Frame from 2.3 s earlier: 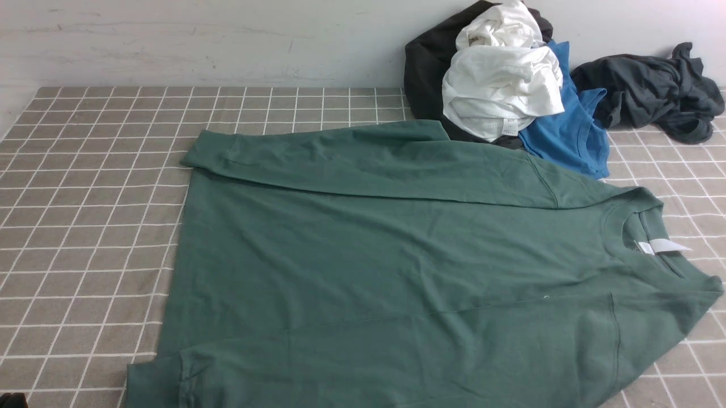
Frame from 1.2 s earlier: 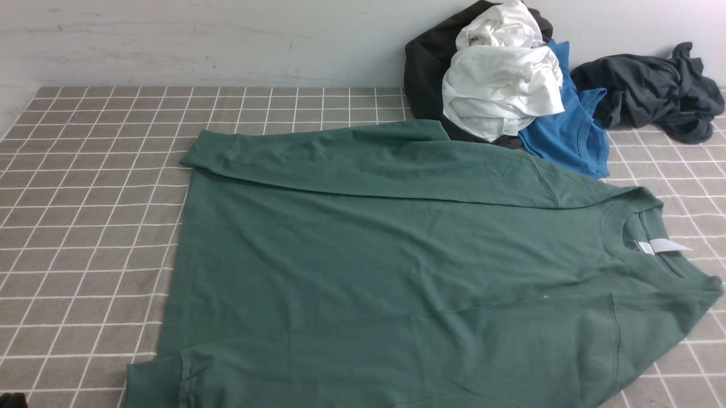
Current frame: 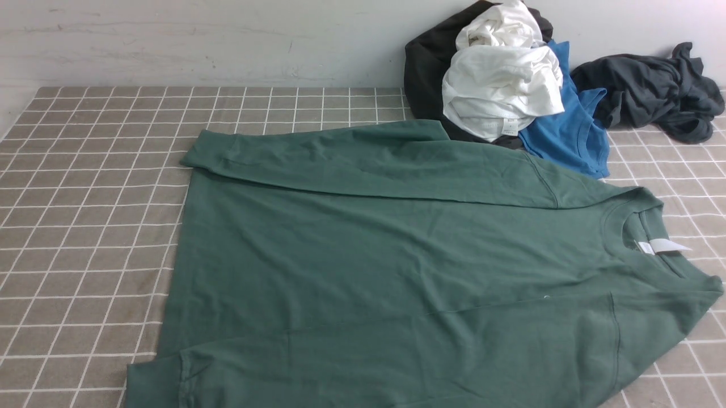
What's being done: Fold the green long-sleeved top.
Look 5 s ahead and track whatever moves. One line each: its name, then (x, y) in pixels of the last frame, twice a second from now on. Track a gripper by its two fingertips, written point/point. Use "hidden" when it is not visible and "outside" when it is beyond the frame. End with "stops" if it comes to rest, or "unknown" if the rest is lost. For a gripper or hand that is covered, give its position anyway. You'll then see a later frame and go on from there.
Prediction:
robot's left gripper: outside (62, 269)/(63, 269) (113, 378)/(155, 375) (157, 328)/(161, 328) (171, 190)/(175, 191) (170, 234)/(180, 235) (165, 241)/(176, 244) (175, 239)/(187, 241) (180, 222)/(196, 224) (181, 248)/(212, 253) (196, 253)/(199, 254)
robot's right gripper: outside outside (614, 309)/(614, 309) (602, 306)/(602, 306) (602, 305)/(602, 305) (598, 302)/(598, 302) (574, 297)/(611, 288) (585, 292)/(601, 290) (618, 261)/(618, 261) (577, 289)/(607, 285) (598, 291)/(602, 290)

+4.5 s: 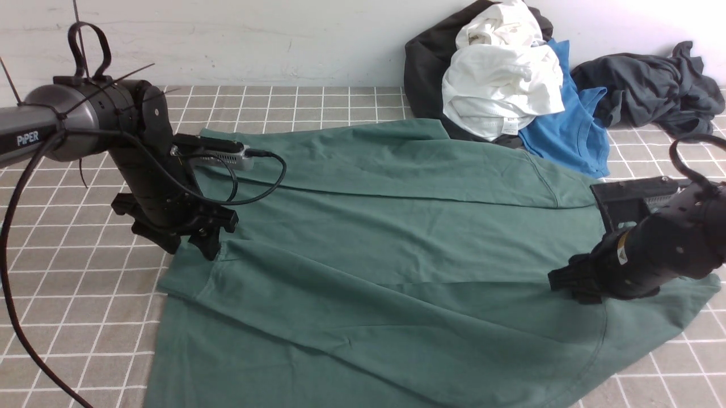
robot's left gripper: (181, 248)/(212, 253) (196, 253)/(199, 254) (196, 206)/(198, 207) (168, 207)/(199, 214) (170, 211)/(194, 216) (148, 124)/(174, 129) (155, 147)/(180, 152) (180, 135)/(209, 136) (186, 155)/(207, 152) (184, 134)/(185, 134) (180, 149)/(182, 149)
robot's right gripper: (577, 289)/(607, 285) (598, 291)/(602, 290) (622, 260)/(623, 259) (605, 256)/(611, 255) (437, 341)/(442, 336) outside outside (459, 387)/(464, 381) (474, 366)/(479, 361) (501, 335)/(506, 330) (581, 274)/(587, 269)

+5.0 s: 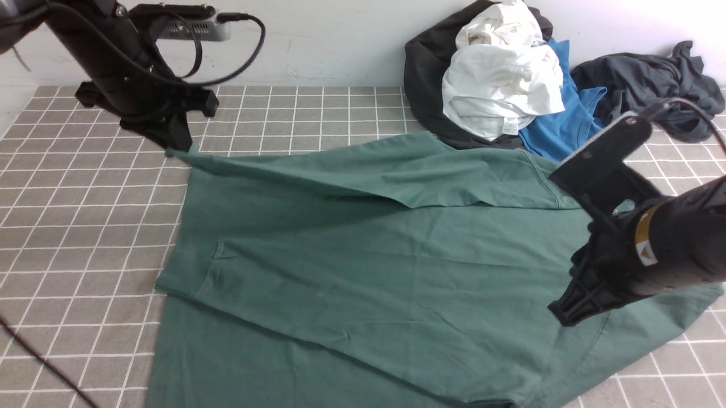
green long-sleeved top: (405, 282) (403, 287) (403, 287) (403, 287) (402, 287) (397, 290) (395, 290) (388, 286) (366, 272) (370, 261) (368, 261)
robot's left gripper: (180, 149)/(182, 149) (152, 265)/(162, 270) (137, 364)/(162, 407) outside outside outside outside (116, 395)/(118, 397) (101, 210)/(103, 211) (144, 347)/(149, 349) (143, 383)/(162, 407)
robot's right gripper: (581, 274)/(587, 269) (563, 292)/(569, 288) (533, 317)/(539, 312) (518, 322)/(523, 318) (515, 315)/(520, 310) (547, 303)/(554, 288) (634, 398)/(636, 346) (641, 334)/(642, 331) (621, 223)/(622, 223) (602, 258)/(603, 257) (570, 254)/(571, 254)

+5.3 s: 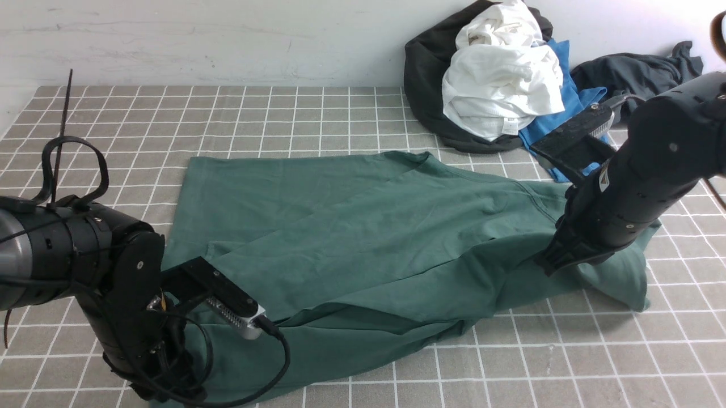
green long-sleeved top: (368, 261) (366, 252) (364, 230) (375, 213) (384, 217) (386, 217) (386, 216) (386, 216) (386, 216) (386, 216) (439, 212)
robot's left gripper: (154, 384)/(168, 398) (137, 322)/(139, 323) (107, 173)/(109, 174) (157, 145)/(159, 146) (142, 104)/(167, 107) (171, 119)/(171, 119) (123, 235)/(123, 235) (106, 279)/(106, 279) (114, 280)/(114, 280) (117, 277)/(117, 277) (113, 295)/(113, 295)
robot's right gripper: (569, 255)/(569, 254) (587, 253)/(587, 252) (594, 183)/(595, 183) (566, 161)/(567, 160) (565, 131)/(580, 126) (419, 181)/(419, 181) (501, 123)/(503, 123) (620, 203)/(628, 202) (649, 214)/(687, 209) (611, 218)/(655, 217) (692, 205)/(695, 204)

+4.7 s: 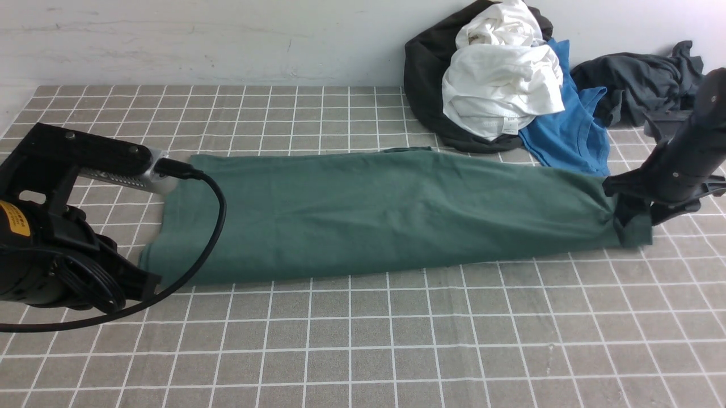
green long-sleeved top: (386, 216) (485, 209) (425, 210) (408, 215) (390, 221) stops
robot's left gripper: (118, 277)/(118, 277) (124, 302)/(124, 302) (169, 299)/(169, 299) (183, 297)/(183, 297) (163, 271)/(163, 271) (55, 237)/(55, 237) (35, 252)/(35, 252) (81, 324)/(81, 325) stops
robot's right gripper: (619, 223)/(647, 222) outside (454, 94)/(457, 94) (283, 141)/(294, 140) (325, 170)/(338, 163) (254, 227)/(254, 227) (317, 166)/(317, 166) (565, 119)/(565, 119) (640, 267)/(640, 267) (629, 295)/(629, 295) (658, 357)/(658, 357)

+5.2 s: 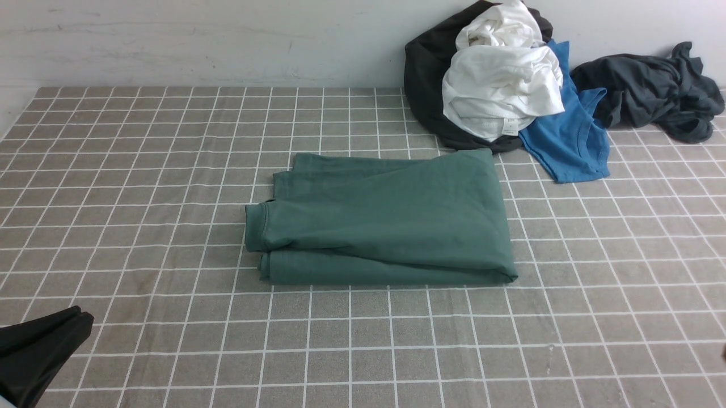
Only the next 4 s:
robot's left gripper: (82, 323)/(83, 323) (85, 329)/(85, 329) (86, 332)/(87, 332) (86, 332)/(87, 333) outside (38, 406)/(38, 406) outside stops

